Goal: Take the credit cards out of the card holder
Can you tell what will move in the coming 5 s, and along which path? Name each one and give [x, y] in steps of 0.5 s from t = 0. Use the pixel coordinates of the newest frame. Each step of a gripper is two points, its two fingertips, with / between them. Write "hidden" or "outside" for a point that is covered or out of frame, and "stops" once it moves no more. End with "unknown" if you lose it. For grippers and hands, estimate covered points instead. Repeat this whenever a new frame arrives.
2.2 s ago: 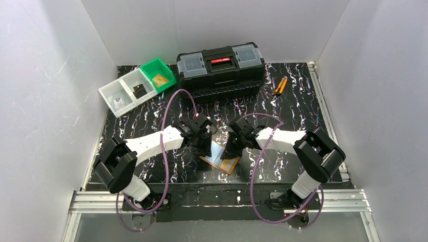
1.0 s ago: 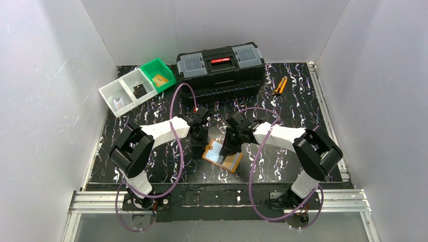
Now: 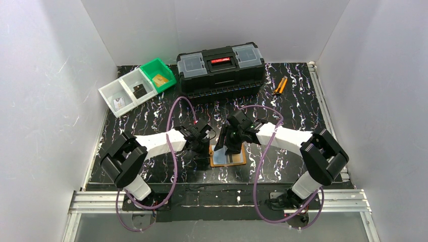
orange credit card: [237, 154] [237, 154] [237, 154] [236, 154] [235, 154] [233, 153] [232, 153] [231, 153] [228, 154] stops
robot's left gripper: [210, 162]/[210, 162] [209, 160]/[210, 160] [216, 154]/[219, 154] [226, 156]/[230, 155] [227, 155]/[230, 154] [227, 156]/[229, 155] [227, 156]/[227, 156] [224, 156]/[224, 156] [221, 156]/[222, 156] [219, 156]/[219, 156] [218, 155]/[219, 155]
robot's right gripper: [215, 149]/[225, 153] [213, 152]/[224, 156] [215, 146]/[228, 151] [233, 153]/[241, 156] [236, 156]/[241, 157] [236, 157]/[239, 157] [236, 157]/[238, 158] [236, 158]/[237, 158] stops

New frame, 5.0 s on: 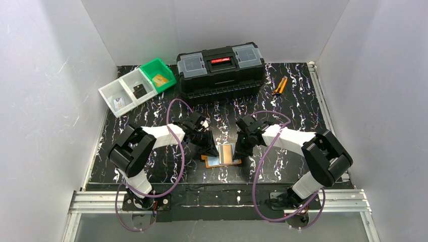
orange credit card: [226, 154] [226, 154] [226, 154] [224, 154] [220, 154] [219, 154] [219, 154] [219, 154] [220, 154] [216, 154] [210, 154]
robot's left gripper: [217, 156]/[218, 155] [219, 155]/[220, 154] [221, 154]/[221, 154] [217, 154]/[217, 154] [213, 154]/[213, 154] [213, 154]/[213, 154] [213, 154]/[214, 153] [215, 154]/[217, 153] [217, 154]/[217, 154] [211, 153]/[211, 153] [206, 151]/[206, 151]

